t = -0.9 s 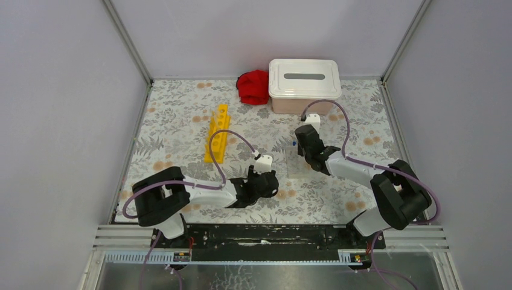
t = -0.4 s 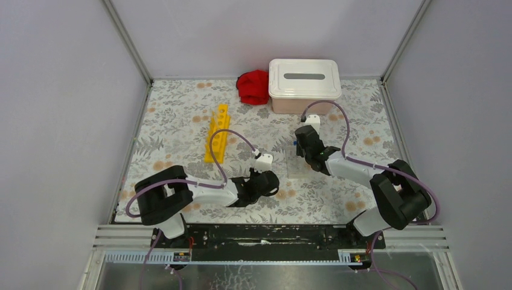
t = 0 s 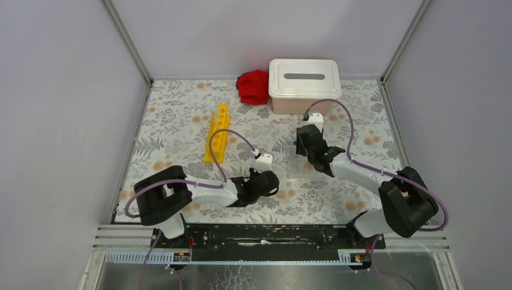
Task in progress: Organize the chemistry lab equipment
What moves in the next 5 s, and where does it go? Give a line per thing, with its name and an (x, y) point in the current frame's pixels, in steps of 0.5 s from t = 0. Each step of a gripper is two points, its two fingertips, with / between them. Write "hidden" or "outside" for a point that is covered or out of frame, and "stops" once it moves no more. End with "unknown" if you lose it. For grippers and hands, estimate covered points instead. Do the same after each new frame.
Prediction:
blue-capped test tube: hidden (267, 170) (271, 174) (272, 173) (273, 172) (273, 172) (273, 172) (273, 172) (273, 172) (278, 168) (286, 158)
robot's left gripper: (265, 181)/(267, 181) (266, 173)/(268, 174) (271, 177)/(273, 179) (272, 175)/(274, 177) (274, 174)/(276, 176) (275, 175)/(277, 176) (275, 174)/(277, 176) (276, 175)/(277, 177) (273, 174)/(278, 178) (258, 164)/(275, 176) (253, 165)/(273, 174)
robot's right gripper: (301, 143)/(311, 143) (305, 141)/(317, 141) (292, 153)/(302, 152) (282, 172)/(289, 173) (277, 171)/(283, 172) (276, 170)/(280, 170) (276, 170)/(278, 171) (276, 170)/(278, 170) (276, 171)/(277, 171) (278, 167)/(279, 167) (290, 153)/(292, 153)

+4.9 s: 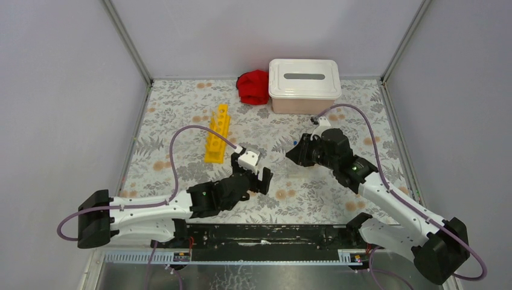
blue-capped test tube: (286, 158) hidden hidden hidden hidden hidden hidden hidden hidden (295, 154) (295, 154)
robot's left gripper: (253, 164)/(273, 173) (253, 168)/(274, 176) (252, 168)/(274, 176) (251, 167)/(273, 174) (250, 166)/(271, 173) (248, 166)/(270, 172) (247, 166)/(269, 172) (247, 166)/(268, 172) (247, 166)/(268, 172) (246, 155)/(270, 158) (222, 139)/(247, 136)
robot's right gripper: (287, 154)/(289, 154) (300, 152)/(302, 152) (301, 150)/(303, 149) (297, 147)/(300, 147) (295, 148)/(297, 147) (295, 146)/(298, 145) (294, 147)/(297, 147) (293, 151)/(296, 151) (291, 152)/(298, 151) (288, 145)/(304, 141) (296, 135)/(319, 133)

